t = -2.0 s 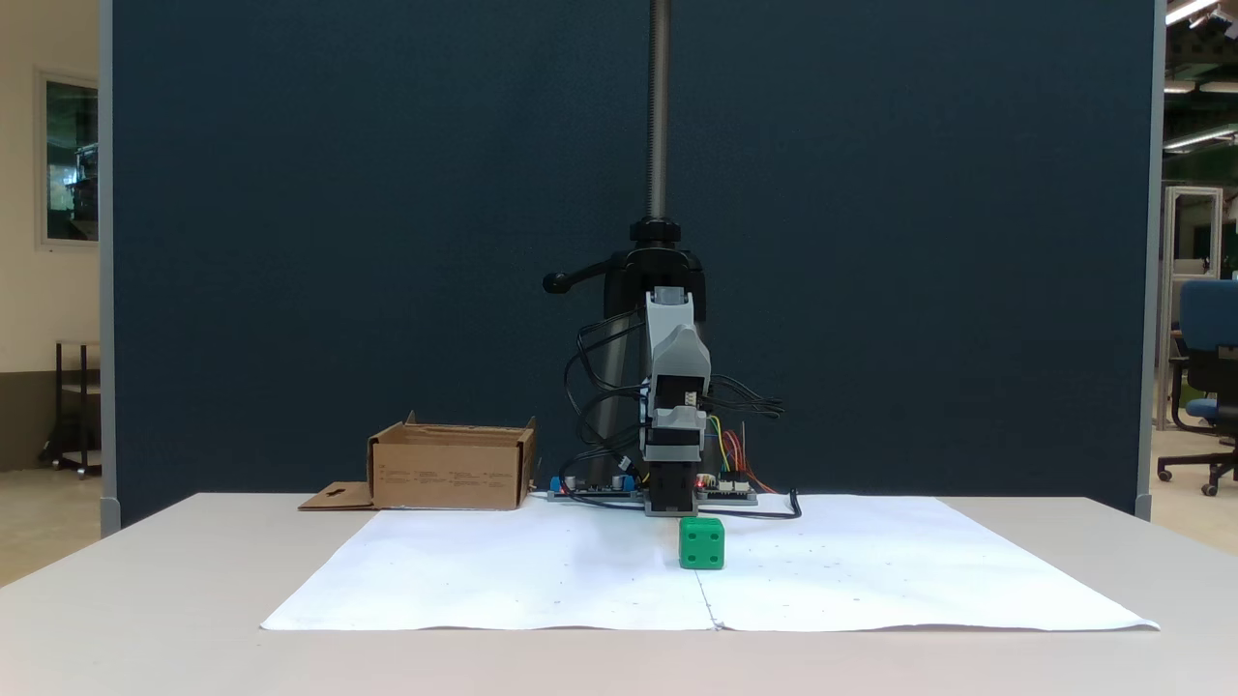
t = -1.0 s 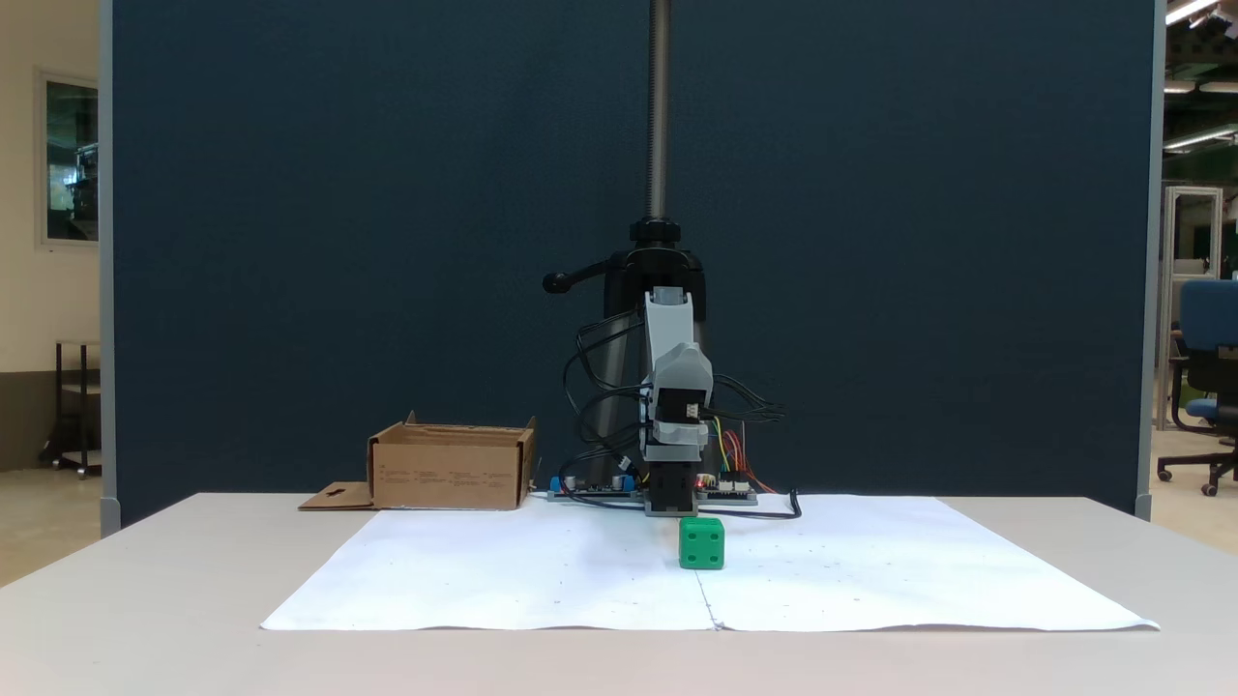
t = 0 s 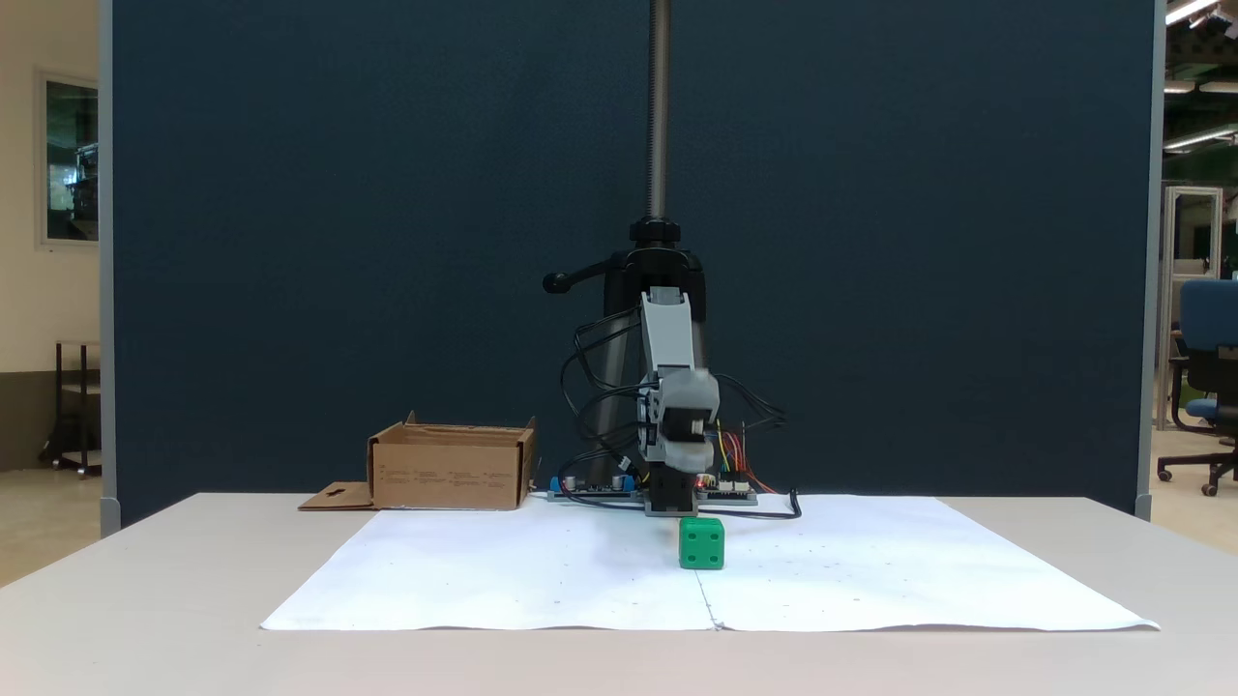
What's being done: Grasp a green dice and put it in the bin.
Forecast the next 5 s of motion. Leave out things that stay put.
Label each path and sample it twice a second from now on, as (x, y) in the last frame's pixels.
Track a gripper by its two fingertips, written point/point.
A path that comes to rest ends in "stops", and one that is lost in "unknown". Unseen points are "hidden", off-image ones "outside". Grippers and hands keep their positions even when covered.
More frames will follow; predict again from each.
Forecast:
gripper: (705, 368)/(704, 431) (697, 406)/(691, 458) (698, 437)/(689, 458) (700, 487)/(699, 492) (698, 504)/(699, 504) (703, 523)/(702, 516) (706, 545)/(706, 532) (704, 566)/(708, 548) (706, 577)/(710, 558) (707, 581)/(711, 564) (710, 579)/(712, 569)

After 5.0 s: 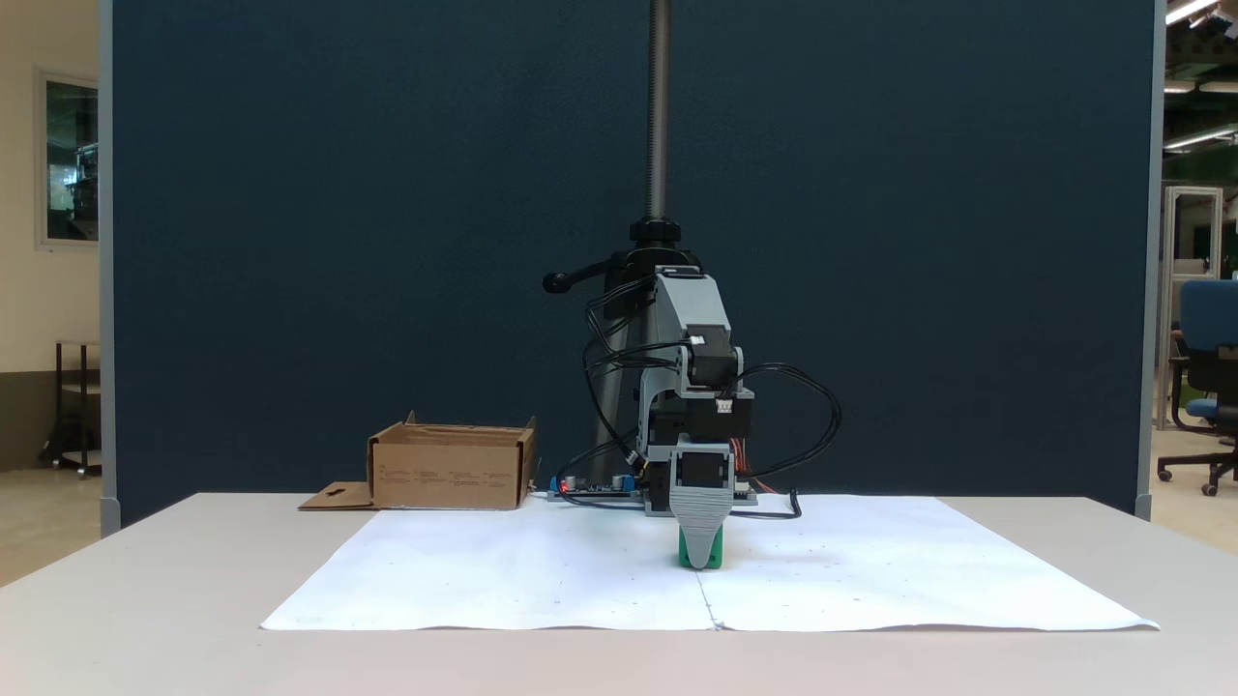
green dice: (700, 541) (700, 545) (700, 547) (677, 522) (592, 467) (495, 418) (443, 382) (446, 411) hidden hidden hidden
gripper: (710, 579)/(712, 569) (707, 584)/(710, 575) (705, 587)/(709, 577) (696, 584)/(700, 577) (560, 463)/(579, 479) (442, 409)/(466, 430) (394, 357)/(410, 380) (409, 387)/(425, 405) (430, 436)/(452, 451) (396, 396)/(428, 427) (356, 219)/(368, 276)

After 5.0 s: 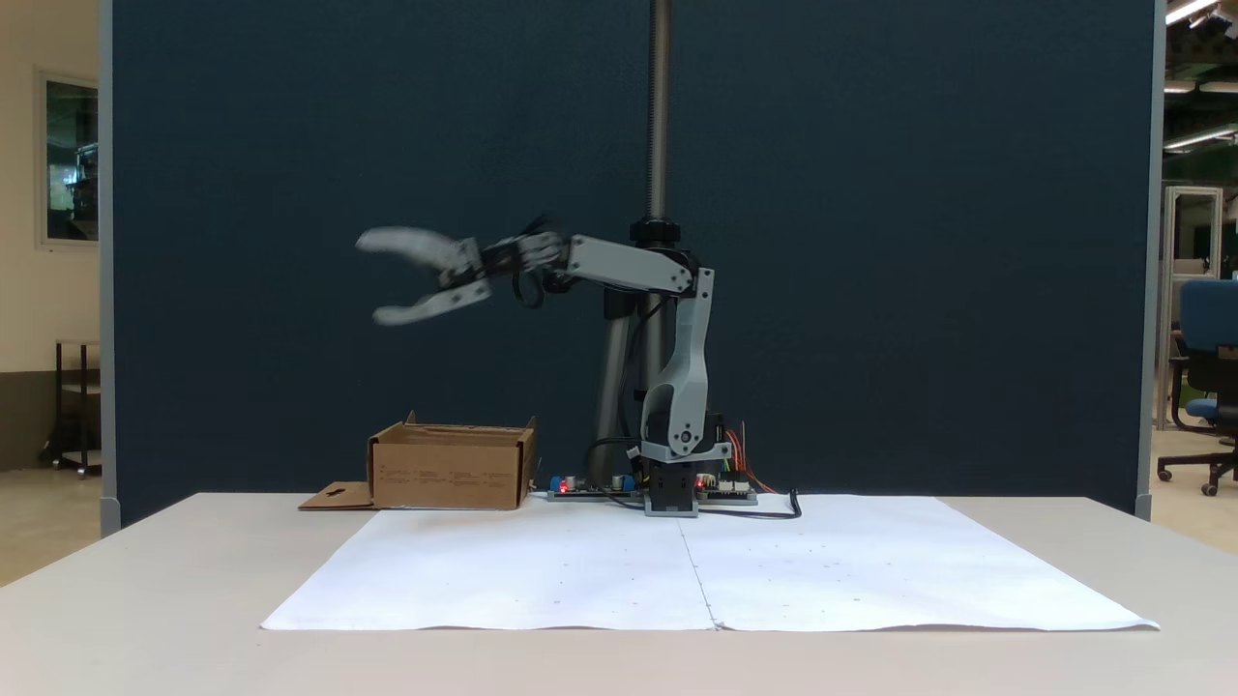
gripper: (356, 219)/(368, 276) (556, 194)/(562, 265) (698, 265)/(698, 331) (700, 408)/(694, 465) (697, 421)/(688, 479) (701, 360)/(694, 422) (692, 309)/(690, 368) (691, 308)/(689, 367) (692, 341)/(689, 403) (692, 359)/(689, 423) (692, 359)/(689, 423)

